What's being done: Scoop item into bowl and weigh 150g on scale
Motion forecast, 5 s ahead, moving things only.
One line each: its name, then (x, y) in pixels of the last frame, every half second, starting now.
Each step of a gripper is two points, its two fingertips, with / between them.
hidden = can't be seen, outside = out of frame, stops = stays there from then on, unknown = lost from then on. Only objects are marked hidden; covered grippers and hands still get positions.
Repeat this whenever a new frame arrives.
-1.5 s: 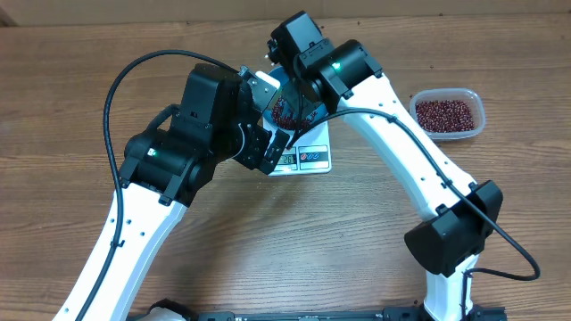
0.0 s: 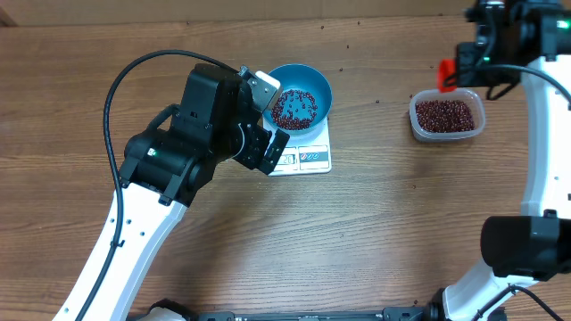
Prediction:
orange scoop with blue handle: (452, 76) (459, 93) (465, 111) (464, 123) (450, 123) (444, 119) (444, 118) (448, 116) (461, 109) (460, 102) (411, 98)
robot's right gripper: (463, 74)/(463, 74) (475, 100)/(476, 100) (475, 111)/(475, 111) (464, 116)/(464, 116) (443, 119)/(443, 119) (453, 116)/(453, 116) (454, 114)/(454, 114) (451, 117)/(451, 117) (487, 115)/(487, 115) (482, 108)/(482, 108) (432, 103)/(432, 103)

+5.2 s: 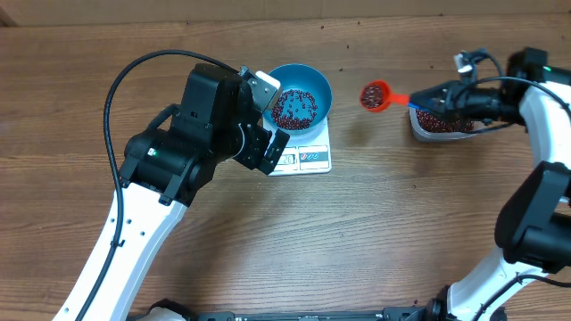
orange scoop with blue handle: (388, 97) (348, 93) (324, 90) (315, 89) (315, 84) (314, 80) (311, 80) (308, 80) (305, 79) stops
robot's right gripper: (410, 101)/(410, 101) (370, 89)/(370, 89) (337, 88)/(337, 88) (326, 91)/(326, 91) (327, 89)/(327, 89) (325, 90)/(325, 90) (321, 89)/(321, 89) (318, 90)/(318, 90) (316, 89)/(316, 89) stops

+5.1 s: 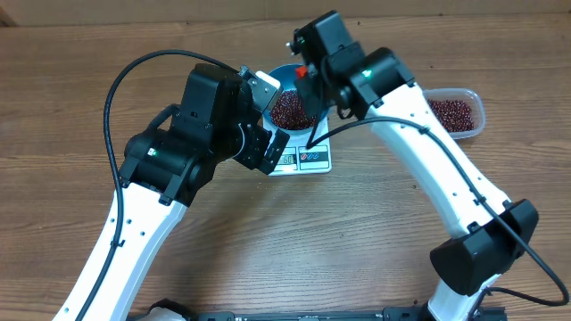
orange scoop with blue handle: (304, 78) (415, 66) (447, 89) (446, 105) (439, 119) (442, 119) (448, 115) (455, 109) (439, 100) (399, 97) (356, 96)
robot's right gripper: (317, 86)/(317, 86) (427, 65)/(427, 65) (458, 91)/(459, 91) (452, 108)/(452, 108) (444, 117)/(444, 117) (434, 117)/(434, 117) (457, 115)/(457, 115) (469, 112)/(469, 112) (456, 103)/(456, 103) (417, 100)/(417, 100) (376, 87)/(376, 87)

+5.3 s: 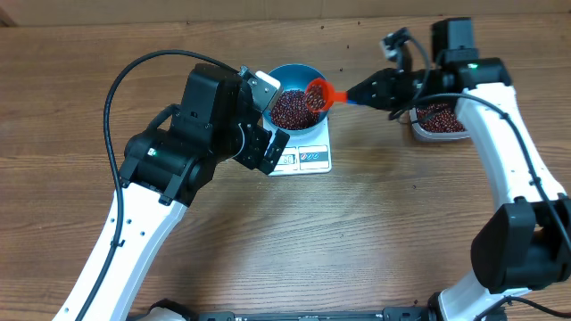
orange scoop with blue handle: (331, 96) (321, 100) (311, 88) (310, 85) (310, 86) (360, 63) (416, 71) (453, 100) (456, 115) (461, 114) (450, 116)
robot's right gripper: (348, 97)/(348, 97) (331, 98)/(331, 98) (321, 96)/(321, 96) (323, 93)/(323, 93) (321, 94)/(321, 94) (374, 67)/(374, 67) (443, 69)/(443, 69) (464, 107)/(464, 107) (467, 115)/(467, 115) (467, 113)/(467, 113) (444, 118)/(444, 118)

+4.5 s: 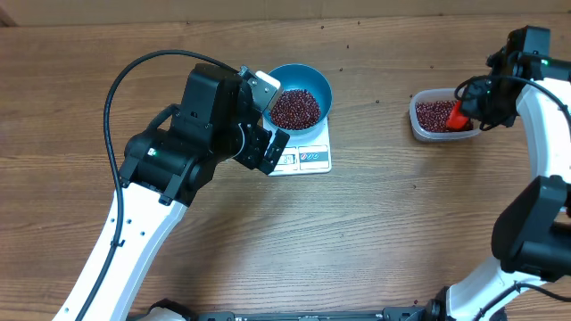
orange scoop with blue handle: (461, 114) (450, 116) (439, 118) (444, 115) (446, 110) (451, 107) (445, 100) (399, 97) (344, 94) (314, 90) (307, 83)
robot's right gripper: (467, 113)/(467, 113) (444, 118)/(444, 118) (437, 117)/(437, 117) (453, 114)/(453, 114) (460, 110)/(460, 110) (466, 109)/(466, 109) (467, 104)/(467, 104) (423, 98)/(423, 98) (357, 91)/(357, 91) (323, 84)/(323, 84) (314, 91)/(314, 91)

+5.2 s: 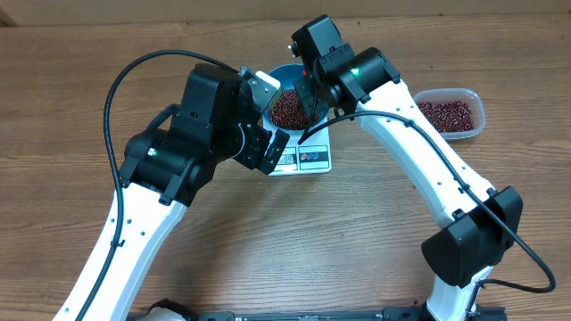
orange scoop with blue handle: (306, 79) (303, 79) (307, 77) (305, 78) (306, 79) (306, 79) (320, 73) (365, 76) (426, 89) (459, 107) (451, 116)
robot's right gripper: (318, 89)/(318, 89) (314, 89)/(314, 89) (319, 87)/(319, 87) (317, 87)/(317, 87) (319, 90)/(319, 90) (319, 90)/(319, 89) (322, 85)/(322, 85) (399, 56)/(399, 56) (482, 78)/(482, 78) (464, 111)/(464, 112) (459, 116)/(459, 116)

